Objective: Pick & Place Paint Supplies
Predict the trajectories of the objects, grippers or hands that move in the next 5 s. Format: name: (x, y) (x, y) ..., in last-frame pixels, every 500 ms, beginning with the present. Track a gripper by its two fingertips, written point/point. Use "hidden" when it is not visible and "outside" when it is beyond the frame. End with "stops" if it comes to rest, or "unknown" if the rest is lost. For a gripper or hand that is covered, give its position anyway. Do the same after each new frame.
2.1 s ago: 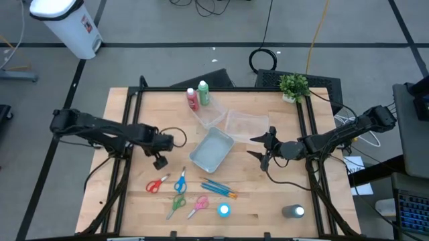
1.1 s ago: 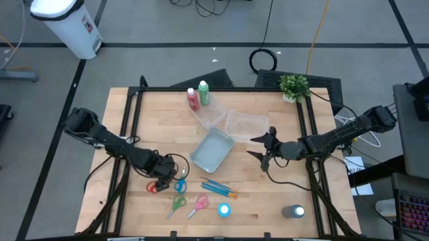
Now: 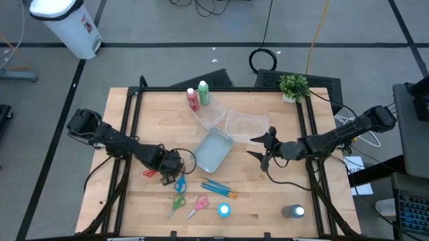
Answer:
red scissors: (154, 172) hidden hidden (208, 147) (211, 148) (212, 150) (213, 151) (212, 154) stops
robot's left gripper: (169, 165)/(169, 165) (194, 159)/(194, 159) (218, 147)/(218, 147) (218, 139)/(218, 139) (221, 141)/(221, 141) (221, 143)/(221, 144) (220, 143)/(221, 144) (220, 145)/(220, 146) (219, 143)/(220, 149) (212, 140)/(212, 148) (202, 155)/(201, 163)

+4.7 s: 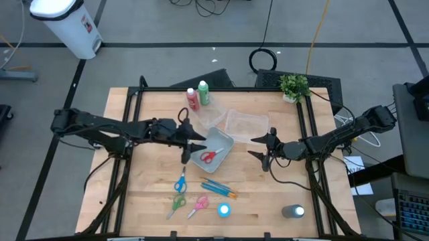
robot's left gripper: (206, 139)/(206, 147) (198, 175)/(193, 183) (199, 175)/(196, 183) (200, 176)/(197, 184) (202, 174)/(198, 182) (193, 171)/(188, 178) (182, 178)/(180, 186) (176, 184)/(173, 191) (178, 186)/(174, 194) (174, 185)/(170, 193) (162, 173)/(160, 181)

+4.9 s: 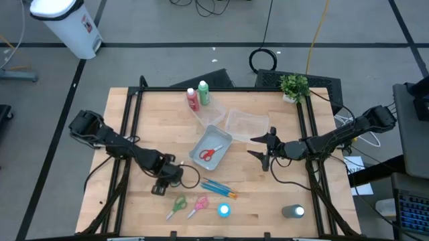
robot's left gripper: (164, 174)/(162, 181) (159, 168)/(158, 176) (158, 167)/(158, 174) (155, 164)/(156, 172) (155, 167)/(157, 174) (154, 168)/(156, 176) (155, 165)/(158, 172) (159, 165)/(160, 169) (159, 167)/(159, 168) (167, 162)/(167, 163) (168, 142)/(171, 146)

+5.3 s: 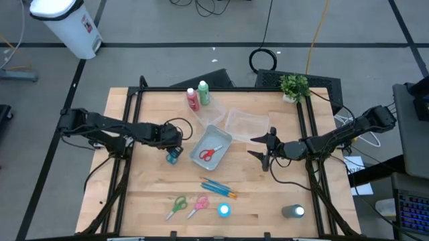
blue scissors: (172, 153) (172, 153) (171, 153) (168, 151) (169, 149) (180, 141) (205, 143) (212, 143) stops
robot's left gripper: (168, 141)/(173, 145) (171, 144)/(176, 148) (171, 147)/(174, 150) (173, 149)/(173, 149) (178, 145)/(178, 145) (188, 136)/(188, 136) (214, 138)/(214, 138) (219, 142)/(219, 143) (217, 140)/(219, 143) (220, 137)/(224, 144) (220, 137)/(225, 145)
robot's right gripper: (247, 150)/(250, 140) (247, 150)/(250, 140) (247, 150)/(250, 140) (247, 150)/(250, 140) (247, 150)/(250, 140) (247, 150)/(250, 140) (247, 150)/(250, 140) (247, 150)/(251, 140) (247, 151)/(250, 141) (247, 155)/(246, 143) (264, 191)/(263, 177)

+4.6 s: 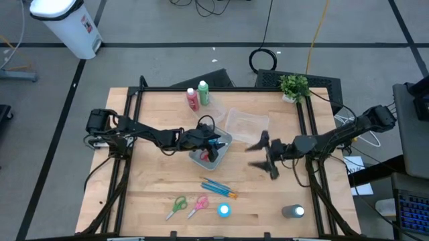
gray paint bottle: (293, 212) (293, 212) (293, 212) hidden (284, 204) (278, 198) (273, 192) (265, 180) (252, 147) (239, 114) (234, 100)
robot's left gripper: (221, 136)/(225, 144) (220, 137)/(225, 145) (220, 137)/(224, 145) (220, 137)/(224, 145) (219, 137)/(224, 145) (218, 138)/(223, 146) (218, 138)/(223, 146) (223, 137)/(226, 146) (227, 125)/(229, 135) (214, 94)/(217, 104) (224, 88)/(227, 98)
robot's right gripper: (248, 166)/(245, 154) (271, 197)/(271, 184) (296, 205)/(303, 195) (297, 213)/(305, 203) (294, 194)/(301, 183) (299, 206)/(300, 195) (296, 205)/(298, 195) (265, 190)/(265, 182) (237, 147)/(238, 140) (227, 114)/(229, 107) (229, 107)/(231, 100)

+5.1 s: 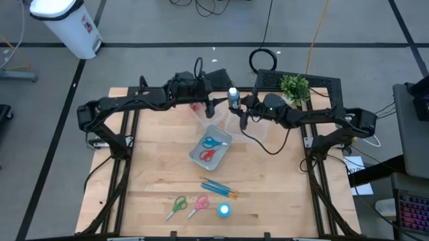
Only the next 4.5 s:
gray paint bottle: (234, 100) (231, 100) (229, 103) (229, 105) (229, 105) (228, 105) (227, 104) (219, 103) (215, 108) (216, 109)
robot's left gripper: (224, 88)/(227, 98) (225, 85)/(227, 96) (228, 90)/(230, 101) (227, 89)/(229, 99) (231, 91)/(233, 101) (230, 92)/(232, 101) (229, 94)/(230, 99) (219, 91)/(220, 95) (216, 98)/(217, 103) (218, 101)/(219, 105)

